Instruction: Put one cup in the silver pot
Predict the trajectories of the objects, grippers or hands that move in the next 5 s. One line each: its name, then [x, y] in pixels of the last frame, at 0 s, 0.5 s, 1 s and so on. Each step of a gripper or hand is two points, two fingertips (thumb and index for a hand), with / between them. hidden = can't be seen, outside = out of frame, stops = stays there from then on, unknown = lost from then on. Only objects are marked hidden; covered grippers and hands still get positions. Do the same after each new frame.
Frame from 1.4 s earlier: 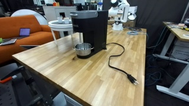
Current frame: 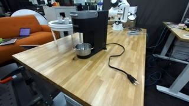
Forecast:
gripper: [51, 6]/[41, 4] [52, 7]/[43, 5] [53, 8]/[43, 6] [59, 7]/[50, 7] [62, 12]/[53, 11] [66, 11]/[58, 11] [65, 13]/[56, 13] [66, 14]/[58, 14] [67, 17]/[59, 17] [68, 19]/[60, 18] [70, 19]/[62, 19]

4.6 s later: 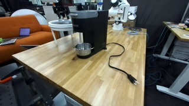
white coffee pod cup: [66, 20] [66, 20] [66, 20] [66, 19] [65, 19] [65, 13] [59, 11] [54, 9] [50, 13] [46, 18] [47, 23]
laptop with purple screen: [23, 34] [23, 34] [23, 34] [23, 34] [23, 34] [22, 33] [25, 33] [27, 32] hidden hidden [66, 5]
human hand on the left: outside outside outside outside [41, 24]/[39, 26] [22, 35]/[22, 37] [24, 35]/[24, 36] [26, 33]/[28, 35] [28, 28]/[29, 30] [31, 23]/[30, 25] outside
human hand on the right: outside outside outside outside [54, 19]/[56, 20] [43, 21]/[45, 23] [39, 23]/[41, 24] [36, 24]/[39, 26] outside outside [68, 6]/[69, 8]
gripper: [68, 19]/[60, 19] [70, 19]/[62, 19] [70, 20]/[63, 20] [67, 20]/[63, 20] [68, 19]/[63, 19] [67, 12]/[63, 12] [61, 5]/[57, 5] [54, 7]/[51, 7] [48, 12]/[46, 12] [45, 16]/[45, 16] [46, 21]/[46, 21]

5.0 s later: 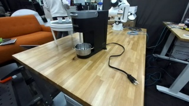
white coffee pod cup: [47, 23] [47, 26] [47, 26] [51, 29] [59, 33] [67, 37] [70, 39] [70, 39] [70, 39] [70, 40] [72, 39]
laptop with purple screen: [66, 5] [79, 6] [90, 5] [100, 6] hidden hidden hidden hidden hidden hidden hidden
human hand on the right: [68, 6]/[69, 8] [78, 8]/[79, 9] [88, 7]/[89, 9] [97, 7]/[98, 9] outside outside outside outside outside outside outside
gripper: [46, 21]/[46, 21] [46, 25]/[46, 24] [46, 25]/[46, 24] [50, 28]/[49, 27] [60, 32]/[58, 31] [66, 36]/[65, 35] [70, 38]/[68, 38] [70, 38]/[68, 37] [69, 37]/[67, 37] [69, 39]/[67, 39] [71, 39]/[69, 40]

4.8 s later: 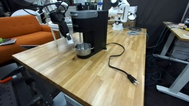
white coffee pod cup: [70, 40] [75, 39] [77, 45] [78, 45] [79, 46] [79, 46] [79, 46] [80, 47] [81, 49] [82, 52] [82, 52]
silver pot: [83, 49] [83, 49] [84, 49] [84, 50] [85, 50] [83, 51] [83, 51] [83, 52] [85, 52] stops
gripper: [70, 39]/[68, 40] [76, 36]/[73, 38] [78, 44]/[75, 46] [79, 46]/[76, 48] [79, 44]/[76, 46] [79, 43]/[75, 45] [78, 42]/[74, 44] [79, 43]/[74, 44] [78, 44]/[76, 44] [68, 36]/[69, 34] [47, 31]/[49, 28]

